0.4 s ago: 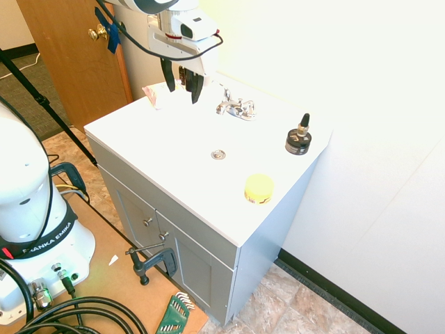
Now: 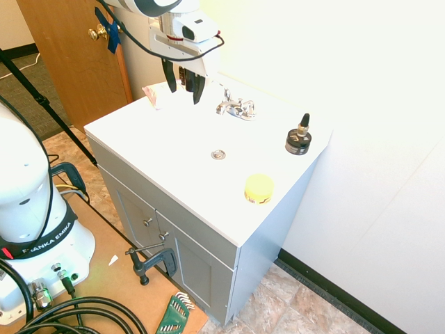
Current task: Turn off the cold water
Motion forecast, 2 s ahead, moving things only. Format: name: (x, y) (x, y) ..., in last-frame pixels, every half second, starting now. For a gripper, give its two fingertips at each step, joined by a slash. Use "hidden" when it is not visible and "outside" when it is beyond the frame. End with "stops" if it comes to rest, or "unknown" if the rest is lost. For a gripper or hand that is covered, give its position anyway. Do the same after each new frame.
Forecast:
robot gripper with black fingers: (174, 92)/(195, 104) (197, 92)/(216, 104) (217, 97)/(235, 108) (237, 102)/(254, 112) (254, 106)/(270, 115)

